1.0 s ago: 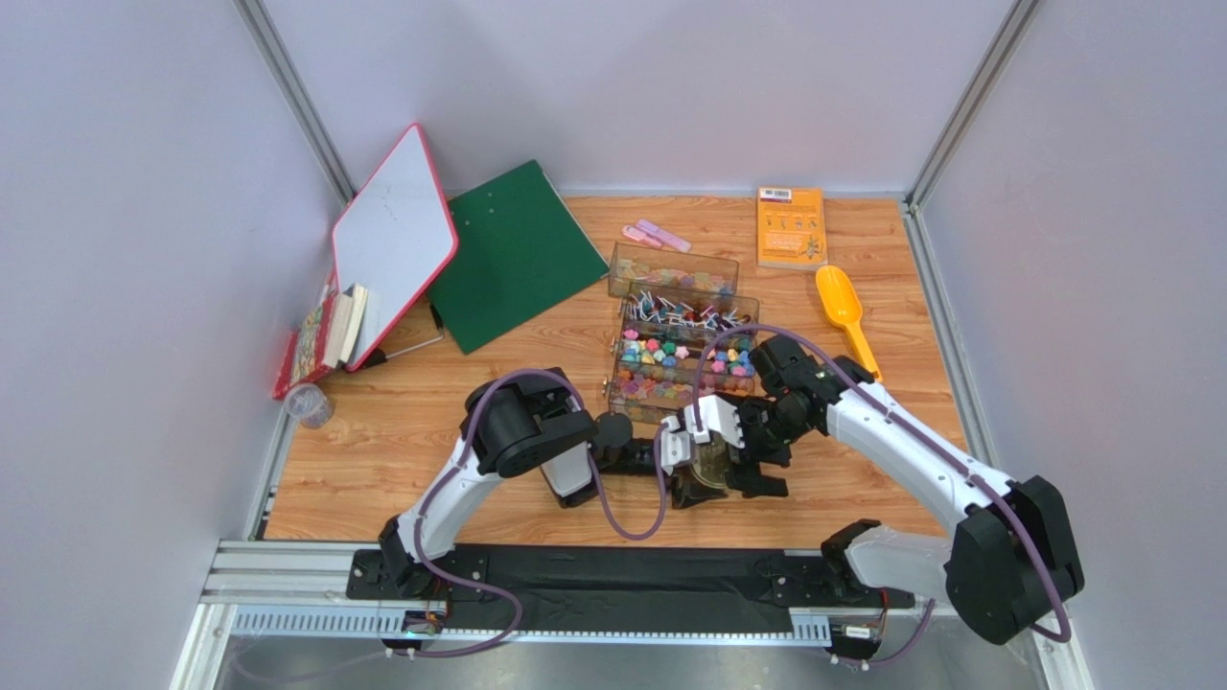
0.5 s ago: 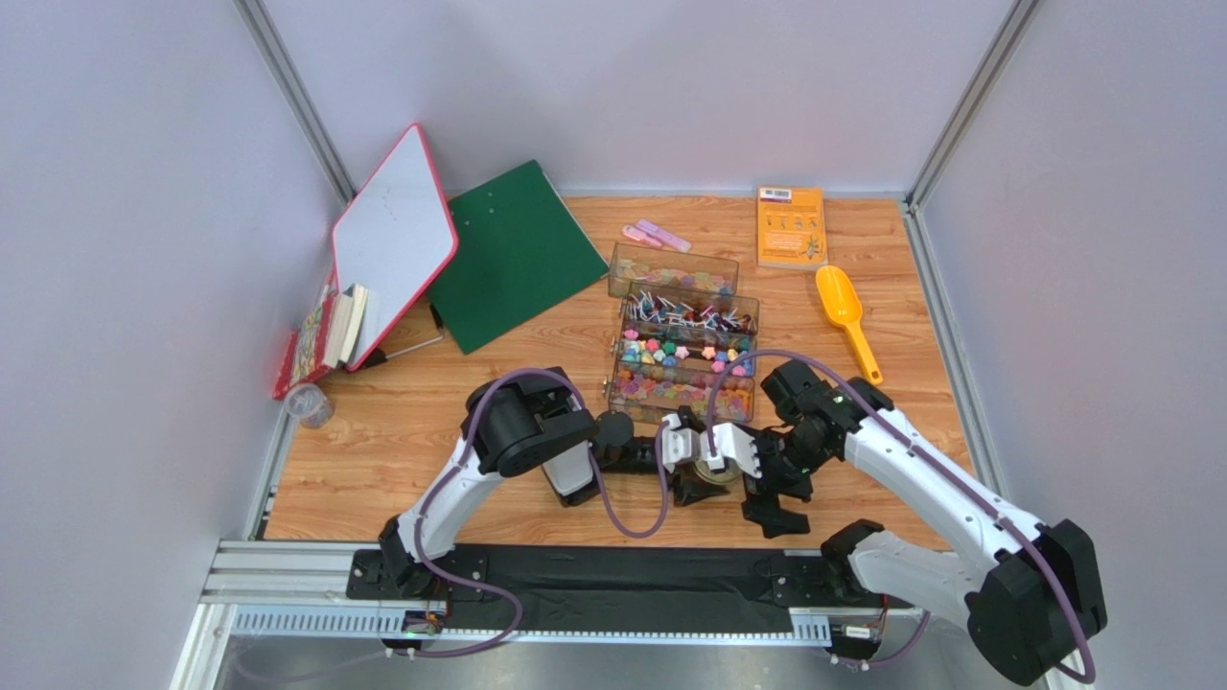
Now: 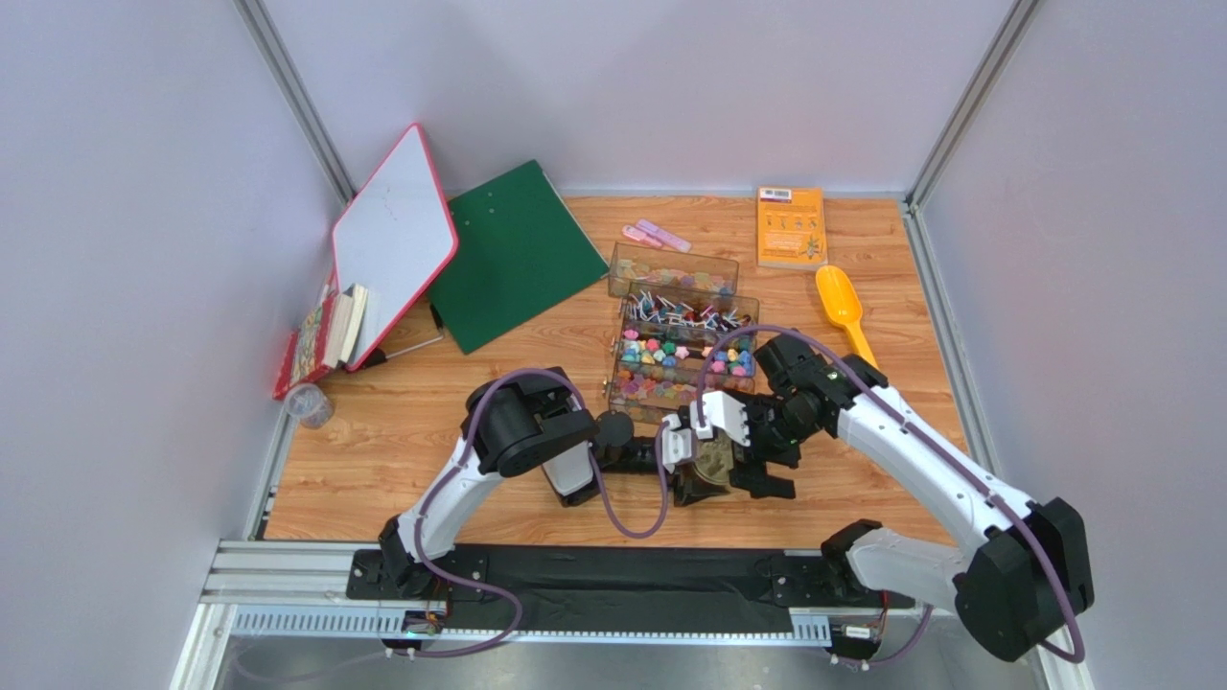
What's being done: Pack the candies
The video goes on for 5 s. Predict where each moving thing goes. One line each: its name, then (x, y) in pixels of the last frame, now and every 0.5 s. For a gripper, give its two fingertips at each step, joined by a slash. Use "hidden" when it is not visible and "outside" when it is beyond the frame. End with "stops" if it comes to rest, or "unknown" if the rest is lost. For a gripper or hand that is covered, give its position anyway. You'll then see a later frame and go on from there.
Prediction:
robot's right gripper: (753, 496)/(747, 440) (731, 474)/(724, 420) (732, 483)/(723, 431) (740, 491)/(731, 437) (748, 505)/(742, 449) (764, 540)/(755, 485) (745, 488)/(739, 434) (729, 480)/(720, 428) (728, 486)/(718, 433) (734, 490)/(724, 435) (737, 491)/(729, 436)

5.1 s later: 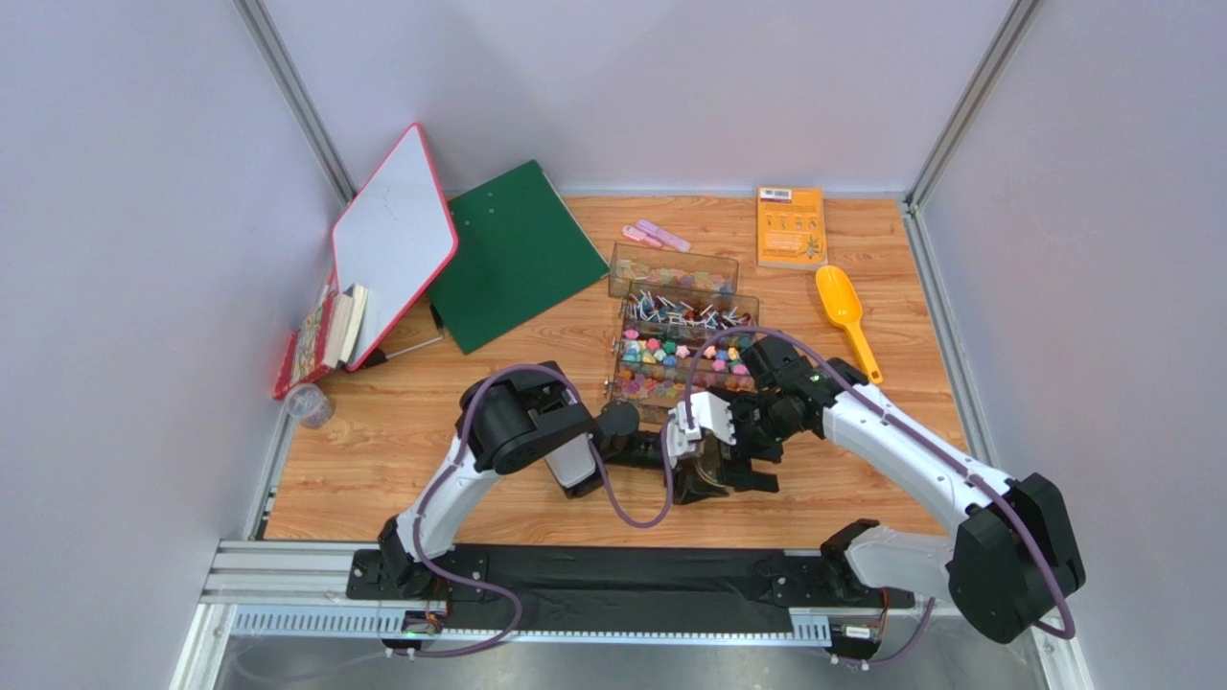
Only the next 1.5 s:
robot's left gripper: (728, 444)/(727, 492) (692, 447)/(692, 498) (659, 419)/(666, 472) (535, 256)/(578, 293)
robot's right gripper: (737, 491)/(729, 436) (739, 485)/(737, 432) (753, 390)/(788, 354) (826, 323)/(889, 317)

